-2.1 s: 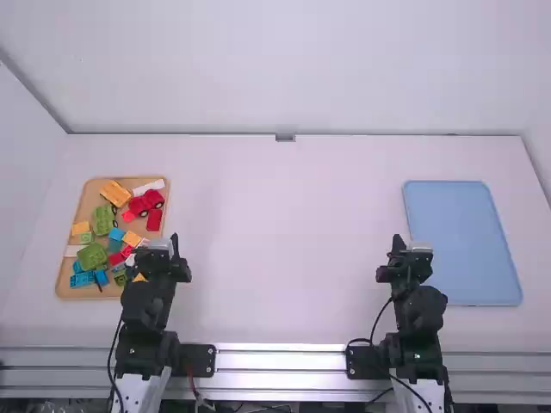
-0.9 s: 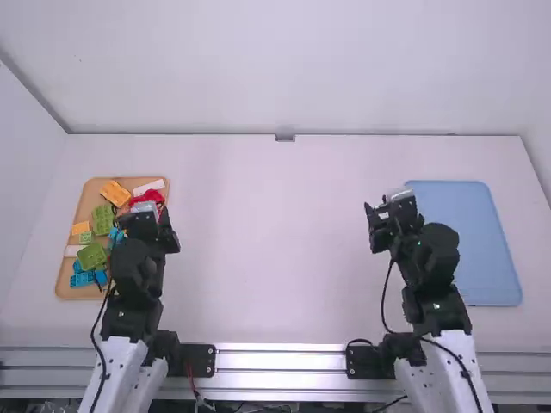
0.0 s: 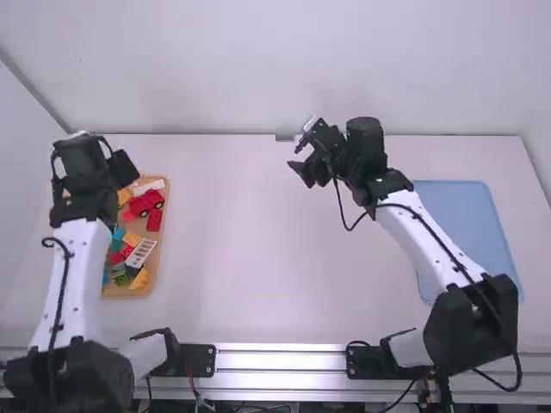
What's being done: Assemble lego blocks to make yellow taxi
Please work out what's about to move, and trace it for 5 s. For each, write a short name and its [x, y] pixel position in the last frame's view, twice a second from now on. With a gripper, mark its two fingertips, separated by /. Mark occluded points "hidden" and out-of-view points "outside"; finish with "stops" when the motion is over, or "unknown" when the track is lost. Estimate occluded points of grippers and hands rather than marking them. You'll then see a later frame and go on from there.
robot's left gripper: [87, 181]/[122, 163] [79, 168]/[114, 149] [87, 188]/[118, 169] [87, 185]/[115, 163] [95, 197]/[121, 174] [95, 206]/[120, 183] [93, 201]/[119, 179] [92, 198]/[118, 175] [96, 198]/[122, 176] [93, 189]/[119, 168] [100, 196]/[124, 175]
robot's right gripper: [289, 162]/[312, 136] [271, 163]/[291, 132] [271, 164]/[290, 132] [262, 188]/[271, 153] [256, 200]/[264, 163] [251, 207]/[257, 168] [252, 207]/[258, 168] [251, 207]/[258, 168] [252, 207]/[258, 168] [251, 203]/[258, 164] [244, 207]/[251, 167]

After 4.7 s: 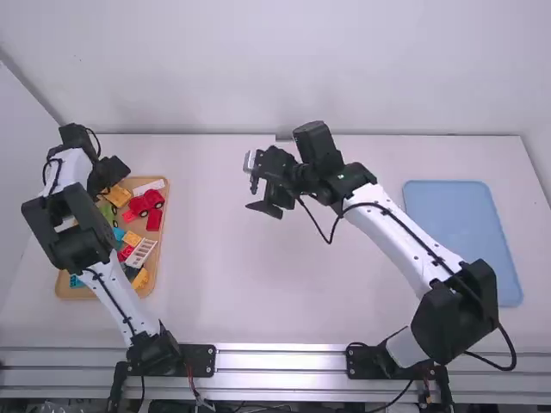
yellow wheeled car base: [114, 194] [115, 194] [116, 194] [116, 194] [116, 194] [116, 195] [116, 195] [132, 194] [158, 192] [184, 191] [229, 222]
robot's left gripper: [98, 197]/[123, 175] [103, 197]/[125, 178] [106, 201]/[127, 180] [107, 207]/[128, 186] [106, 205]/[127, 185] [110, 207]/[127, 191] [109, 206]/[128, 191] [110, 203]/[126, 191] [107, 205]/[123, 194] [146, 197]/[166, 194] [237, 219]/[249, 234]
robot's right gripper: [248, 205]/[254, 165] [245, 207]/[251, 167] [247, 210]/[253, 170] [247, 211]/[253, 171] [247, 211]/[253, 171] [248, 211]/[254, 171] [249, 214]/[255, 175] [251, 214]/[256, 174] [254, 210]/[262, 171] [269, 210]/[275, 172] [305, 209]/[309, 172]

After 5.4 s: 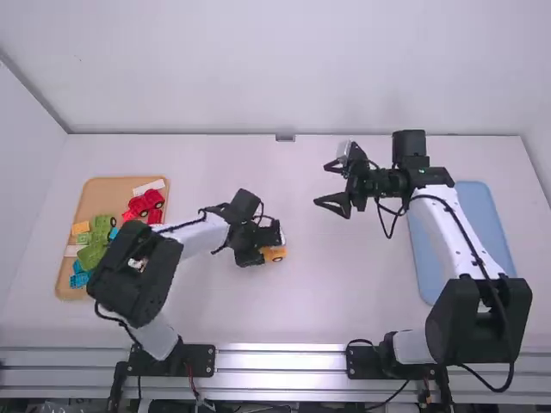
robot's left gripper: [257, 244]/[261, 262] [270, 241]/[268, 260] [269, 242]/[268, 261] [267, 236]/[267, 268] [209, 175]/[235, 200] [102, 216]/[140, 197] [77, 245]/[105, 213] [108, 244]/[130, 220] [121, 237]/[133, 221] [124, 239]/[135, 225] [123, 244]/[134, 230]
robot's right gripper: [315, 200]/[324, 167] [304, 199]/[314, 166] [303, 199]/[314, 166] [303, 199]/[314, 166] [286, 203]/[294, 167] [258, 213]/[264, 175] [249, 213]/[256, 174] [249, 211]/[257, 172] stops

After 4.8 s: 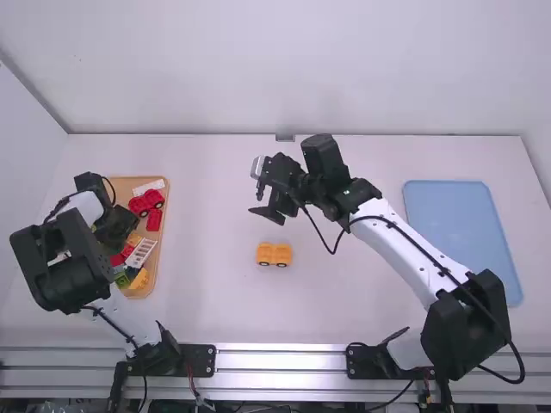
yellow rectangular brick: [132, 238] [133, 238] hidden hidden hidden hidden hidden [215, 193] [262, 200] [265, 196] [265, 194]
robot's left gripper: [124, 243]/[135, 229] [124, 242]/[134, 229] [134, 244]/[146, 231] [134, 248]/[144, 235] [134, 247]/[142, 238] [133, 246]/[139, 238] [131, 218]/[139, 212] [232, 202]/[238, 210] [265, 196]/[267, 208] [267, 193]/[269, 204] [267, 193]/[269, 203]
robot's right gripper: [250, 209]/[259, 170] [251, 209]/[259, 170] [251, 209]/[260, 171] [252, 210]/[262, 171] [252, 210]/[262, 171] [253, 210]/[262, 172] [256, 202]/[268, 165] [265, 203]/[267, 169] [268, 209]/[261, 185] [267, 207]/[262, 185] [261, 203]/[259, 184]

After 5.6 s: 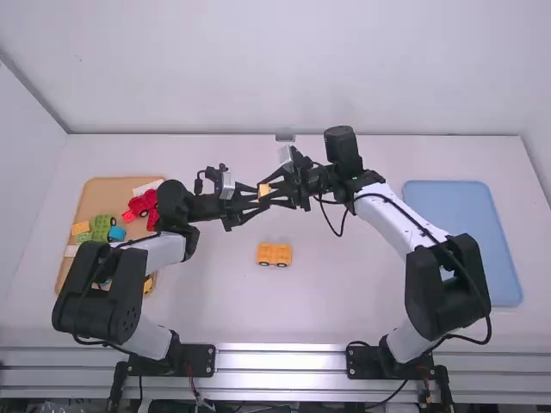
yellow rectangular brick: [264, 192] hidden hidden hidden [315, 251] [317, 250] [317, 250] [317, 250] [318, 250] [301, 248] [290, 246]
robot's left gripper: [267, 192]/[269, 205] [256, 197]/[269, 218] [223, 190]/[249, 203] [222, 186]/[247, 201] [222, 190]/[247, 207] [261, 219]/[259, 254] [267, 225]/[263, 260] [268, 226]/[264, 261] [266, 230]/[262, 264] [265, 232]/[265, 265] [274, 240]/[273, 272]
robot's right gripper: [260, 199]/[258, 188] [280, 187]/[286, 179] [315, 242]/[319, 233] [308, 256]/[309, 247] [304, 261]/[308, 230] [306, 240]/[320, 212] [311, 262]/[324, 235] [310, 260]/[319, 239] [311, 253]/[314, 246] [298, 250]/[300, 242] [283, 250]/[283, 241]

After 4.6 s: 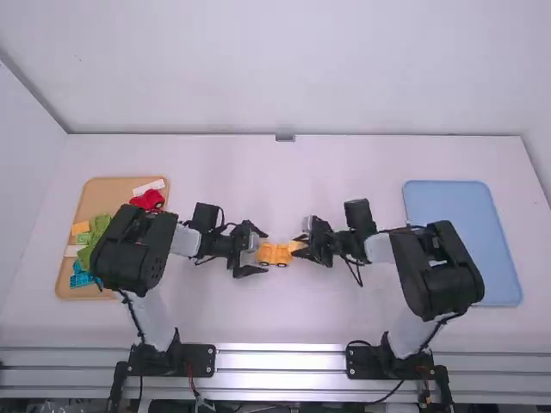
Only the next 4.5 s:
yellow rectangular brick: [297, 248] [288, 246] [282, 249] [282, 245] [281, 244] [281, 245] [281, 246] [282, 247] [280, 246] [277, 246]
robot's left gripper: [268, 237]/[267, 269] [274, 240]/[273, 269] [274, 241]/[274, 259] stops
robot's right gripper: [292, 251]/[293, 243] [284, 249]/[284, 240] [280, 253]/[280, 245] [280, 248]/[280, 239] stops

